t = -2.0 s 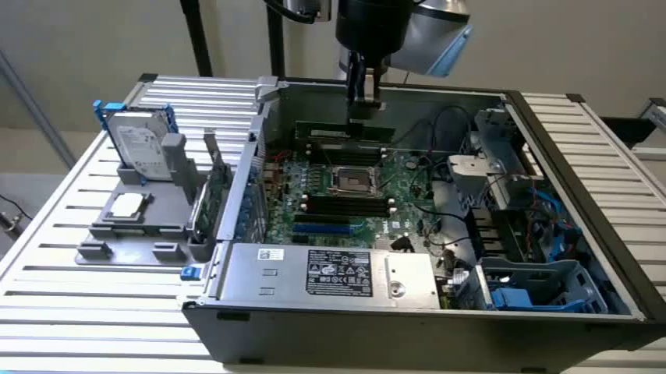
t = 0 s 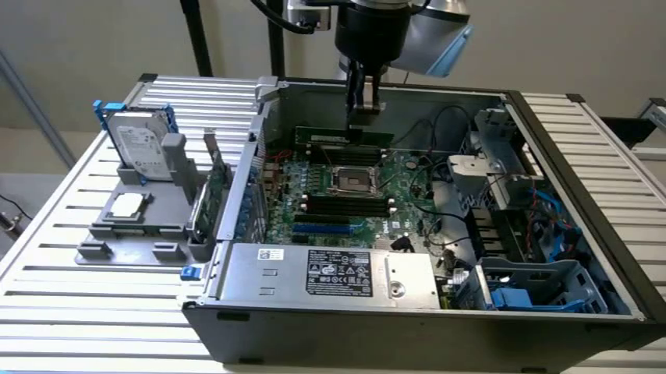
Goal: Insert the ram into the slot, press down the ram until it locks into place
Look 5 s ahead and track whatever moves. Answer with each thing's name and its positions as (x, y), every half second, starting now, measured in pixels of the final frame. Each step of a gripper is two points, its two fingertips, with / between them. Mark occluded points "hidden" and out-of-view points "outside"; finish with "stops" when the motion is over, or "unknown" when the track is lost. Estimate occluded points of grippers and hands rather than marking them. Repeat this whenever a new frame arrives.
green RAM stick: (344, 138) (343, 143) (343, 149) (343, 153) (344, 158) (345, 163) (346, 168) (347, 173) (347, 177) (347, 181) (347, 185)
gripper: (353, 133)/(353, 135) (352, 138)/(352, 140) (351, 143)/(351, 145) (351, 148)/(351, 150) (352, 153)/(352, 155) (353, 158)/(353, 160) (353, 163)/(353, 165) (353, 168)/(353, 169) (353, 172)/(353, 174) (352, 176)/(353, 178) (352, 180)/(352, 181)

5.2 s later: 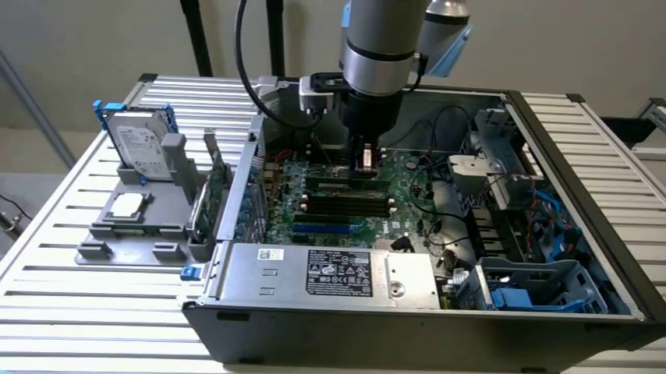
green RAM stick: (348, 187) (348, 189) (348, 191) (349, 193) (349, 196) (349, 197) stops
gripper: (352, 181)/(353, 182) (353, 182)/(353, 184) (353, 185)/(354, 186) (354, 187)/(354, 188) (354, 190)/(354, 191) (354, 192)/(354, 193) stops

